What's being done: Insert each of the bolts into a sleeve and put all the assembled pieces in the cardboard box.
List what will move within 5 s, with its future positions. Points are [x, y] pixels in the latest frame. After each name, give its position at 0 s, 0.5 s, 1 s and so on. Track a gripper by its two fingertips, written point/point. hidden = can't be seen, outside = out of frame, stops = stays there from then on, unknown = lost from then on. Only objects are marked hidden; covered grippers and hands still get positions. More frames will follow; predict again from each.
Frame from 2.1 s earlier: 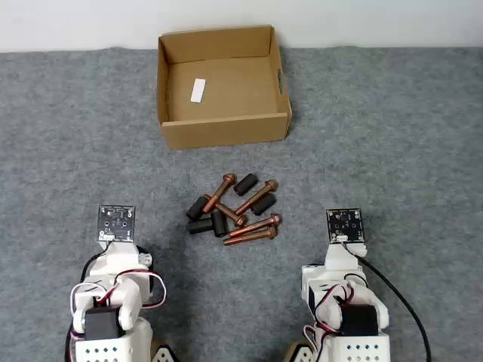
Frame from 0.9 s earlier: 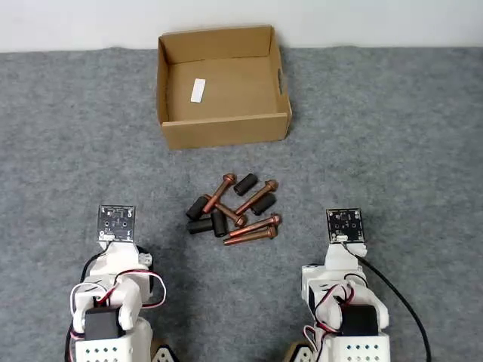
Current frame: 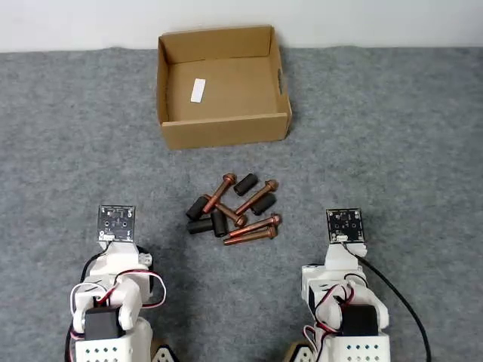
right gripper: [318, 268]/[324, 268] [318, 268]/[324, 268] [318, 236]/[324, 236] [308, 205]/[315, 204] [265, 189]/[279, 191] [243, 193]/[263, 198] [241, 194]/[262, 200] [245, 194]/[266, 201] [248, 195]/[269, 202] [252, 199]/[272, 206] [256, 203]/[274, 209]

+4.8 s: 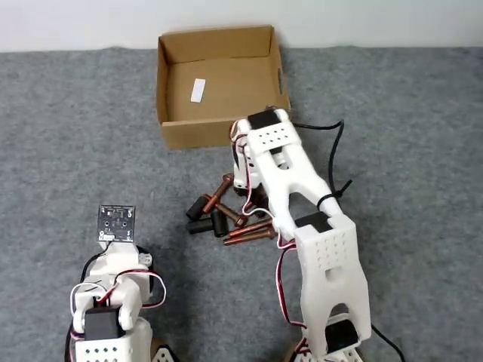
black sleeve: [264, 206] [266, 210] [266, 209] [261, 175] hidden hidden hidden hidden hidden hidden hidden
left gripper: [134, 256]/[140, 256] [134, 256]/[140, 256] [134, 256]/[140, 256] [134, 256]/[140, 256] [134, 256]/[140, 256] [120, 223]/[126, 223] [139, 202]/[149, 205] [168, 187]/[181, 193] [196, 172]/[214, 181] [211, 181]/[228, 189] [210, 176]/[224, 182]
right gripper: [254, 202]/[274, 209] [258, 205]/[274, 210] [258, 205]/[273, 209] [254, 174]/[269, 176] [299, 159]/[315, 161] [320, 201]/[337, 204] [328, 216]/[345, 220] [335, 221]/[351, 225] [341, 225]/[358, 231] [343, 225]/[360, 231] [343, 224]/[360, 228]

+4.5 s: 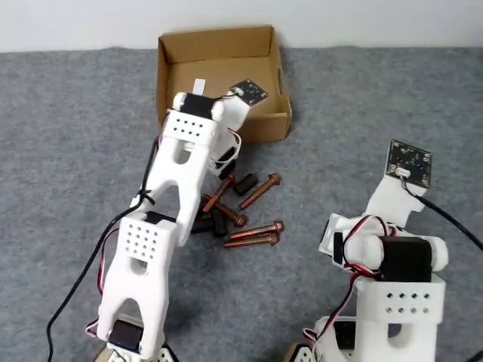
black sleeve: hidden hidden hidden [352, 222] [316, 224] [279, 226] [240, 242] [226, 236] stops
copper bolt: [220, 192] hidden hidden hidden hidden [182, 193] [174, 201] [195, 211] [199, 211] [202, 210] [209, 215]
left gripper: [211, 181]/[228, 189] [210, 176]/[224, 182] [208, 171]/[220, 176] [207, 166]/[216, 170] [190, 176]/[203, 180] [173, 186]/[189, 189] [154, 188]/[176, 185] [175, 196]/[197, 193] [180, 196]/[201, 194] [184, 194]/[205, 193] [185, 196]/[211, 199]
right gripper: [343, 225]/[360, 231] [343, 224]/[360, 228] [343, 222]/[361, 225] [343, 221]/[361, 222] [306, 225]/[325, 223] [269, 229]/[288, 224] [230, 245]/[248, 235] [215, 242]/[233, 229] stops

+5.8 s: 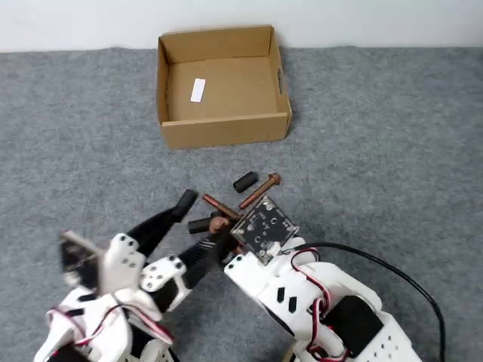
black sleeve: [230, 240] hidden hidden hidden hidden hidden hidden [253, 109] stops
copper bolt: [227, 236] [231, 164] [234, 93] hidden hidden hidden hidden [254, 95] stops
left gripper: [180, 210]/[226, 229] [141, 215]/[169, 225] [103, 219]/[113, 221] [95, 221]/[101, 221] [96, 222]/[102, 222] [96, 222]/[102, 222] [86, 235]/[92, 234] [73, 250]/[79, 248] [71, 253]/[77, 251] stops
right gripper: [221, 246]/[237, 233] [226, 175]/[241, 166] [231, 105]/[246, 99] [235, 97]/[250, 91] [240, 104]/[255, 97] [244, 112]/[259, 104] [227, 155]/[237, 142] [204, 208]/[207, 188] [201, 228]/[199, 205] [202, 232]/[199, 216] [200, 228]/[197, 213]

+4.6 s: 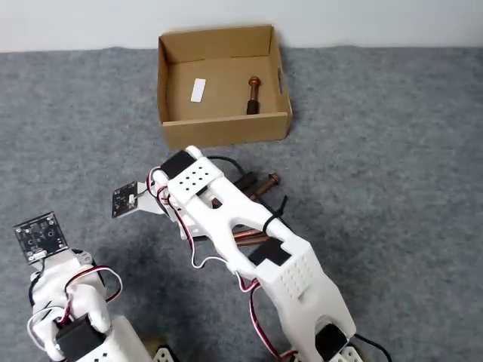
left gripper: [71, 253]/[77, 251] [67, 251]/[73, 249] [74, 244]/[80, 243] [97, 231]/[104, 230] [119, 217]/[128, 218] [196, 219]/[206, 229] [234, 228]/[239, 243] [257, 232]/[259, 248] [260, 234]/[261, 248] [260, 235]/[260, 244] [254, 214]/[257, 222]
right gripper: [202, 233]/[199, 218] [199, 227]/[196, 212] [221, 217]/[221, 204] [281, 201]/[289, 193] [341, 185]/[358, 182] [388, 201]/[405, 206] [399, 212]/[415, 219] [395, 222]/[412, 228] stops

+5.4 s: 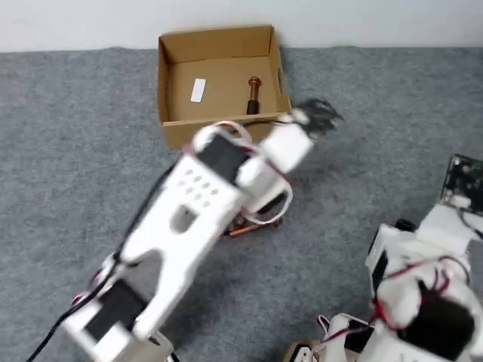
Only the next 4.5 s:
black sleeve: [405, 228] [384, 228] [320, 215] [247, 221] [217, 239] [214, 243] [214, 243] [217, 242] [220, 241] [226, 238]
copper bolt: hidden hidden [167, 174] [162, 192] [179, 210] [192, 216] [202, 225] [210, 231] [218, 237] [227, 238]
left gripper: [249, 197]/[255, 204] [194, 178]/[208, 182] [155, 168]/[175, 167] [145, 184]/[167, 181] [162, 202]/[185, 199] [176, 208]/[197, 206] [183, 218]/[203, 216] [181, 217]/[196, 217] [180, 216]/[190, 217] [163, 208]/[169, 210]
right gripper: [395, 228]/[414, 234] [374, 227]/[393, 231] [310, 216]/[329, 216] [237, 225]/[256, 219] [207, 246]/[225, 234] [204, 250]/[220, 236] [205, 249]/[222, 236] [207, 248]/[224, 235] [209, 247]/[227, 233] [214, 242]/[232, 230]

